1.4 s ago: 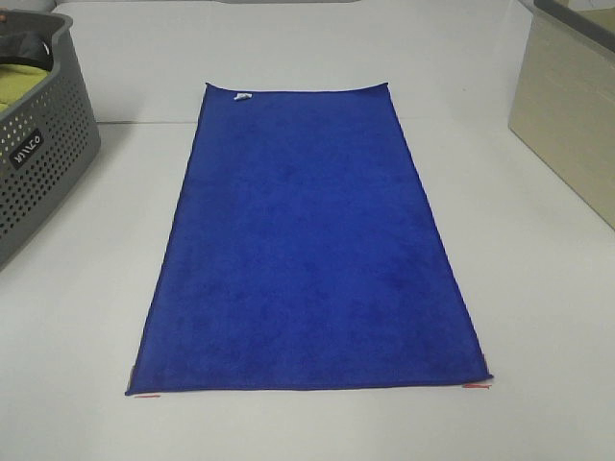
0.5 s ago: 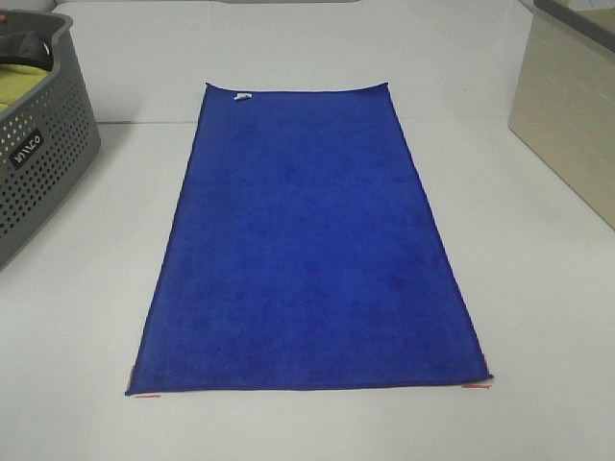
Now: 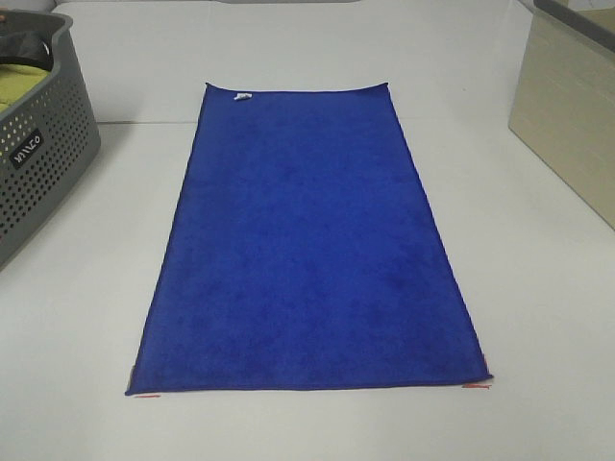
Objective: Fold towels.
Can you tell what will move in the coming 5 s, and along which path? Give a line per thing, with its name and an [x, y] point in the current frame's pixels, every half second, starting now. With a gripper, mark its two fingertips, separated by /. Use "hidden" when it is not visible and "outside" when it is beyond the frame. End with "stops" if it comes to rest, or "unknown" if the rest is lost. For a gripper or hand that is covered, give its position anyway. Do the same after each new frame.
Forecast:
left gripper: outside outside outside outside outside outside outside outside [109, 293]/[56, 325] [133, 315]/[84, 343] [166, 327]/[121, 352]
right gripper: outside outside outside outside outside outside outside [596, 286]/[613, 312] [524, 296]/[592, 320] [482, 302]/[551, 324] [451, 316]/[510, 338]

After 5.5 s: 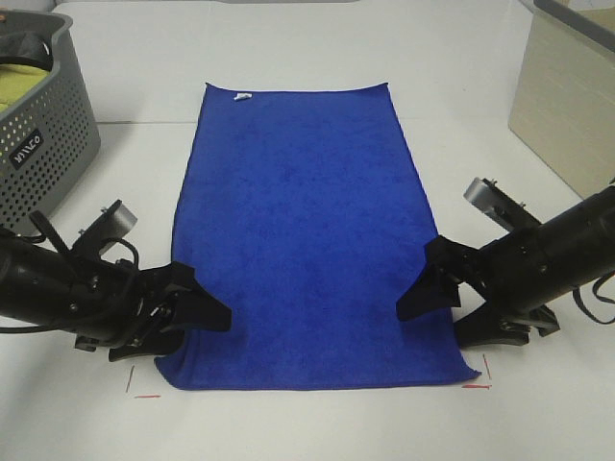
blue towel: [307, 245] [308, 244] [305, 239] [302, 233] [299, 224] [297, 194] [291, 171] [293, 173] [294, 178] stops
left gripper: [231, 320]/[181, 341] [205, 332]/[199, 339] [193, 315]/[190, 321] [181, 295]/[179, 301] [177, 261]/[175, 267] [212, 145]/[209, 150] [217, 89]/[214, 94] [220, 104]/[217, 109] [224, 82]/[216, 93] [208, 130]/[166, 151] [207, 167]/[160, 190]
right gripper: [398, 311]/[456, 336] [429, 334]/[437, 339] [437, 307]/[440, 312] [443, 277]/[446, 283] [443, 236]/[446, 241] [411, 135]/[414, 138] [387, 105]/[390, 107] [383, 118]/[386, 121] [359, 119]/[408, 133] [384, 130]/[435, 151] [397, 160]/[449, 181]

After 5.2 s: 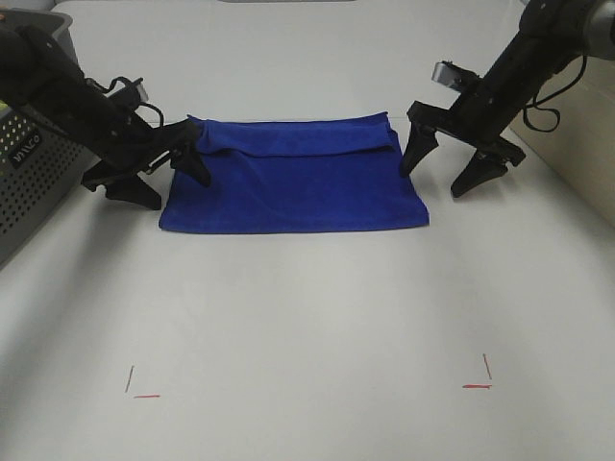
blue towel: [294, 178] [294, 178] [295, 178] [293, 193] [290, 219] [283, 203] [276, 186] [271, 173] [271, 173] [271, 174] [263, 169]
left gripper: [208, 181]/[160, 205] [226, 181]/[172, 196] [215, 196]/[204, 198] [197, 225]/[193, 226] [177, 247]/[172, 247] [181, 209]/[164, 215] [185, 172]/[157, 184] [188, 144]/[153, 159] [185, 152]/[161, 163] [183, 160]/[169, 166] [175, 150]/[169, 153]
right gripper: [403, 173]/[455, 193] [389, 179]/[437, 199] [386, 200]/[411, 197] [404, 217]/[408, 215] [417, 245]/[423, 242] [400, 215]/[416, 219] [382, 185]/[409, 197] [368, 160]/[405, 177] [370, 155]/[413, 172] [372, 150]/[420, 166] [373, 146]/[426, 161]

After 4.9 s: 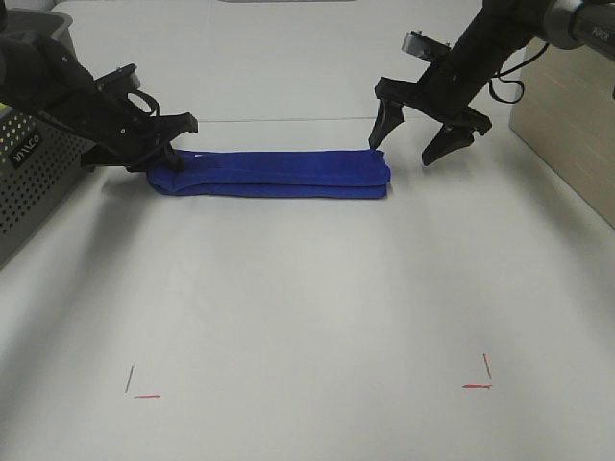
blue towel: [271, 174] [241, 155] [259, 153] [279, 158] [287, 158] stops
left gripper: [181, 166]/[175, 169] [158, 106]/[152, 108] [228, 97]/[221, 99] [307, 113]/[282, 123] [341, 77]/[311, 106] [290, 22]/[258, 47] [271, 20]/[239, 44] [264, 29]/[232, 51] [229, 15]/[189, 29] outside outside
right gripper: [373, 146]/[426, 161] [373, 146]/[426, 161] [373, 146]/[426, 161] [369, 143]/[421, 160] [354, 116]/[404, 141] [315, 83]/[353, 124] [303, 107]/[335, 149] [318, 98]/[348, 139] [362, 46]/[409, 79] outside outside

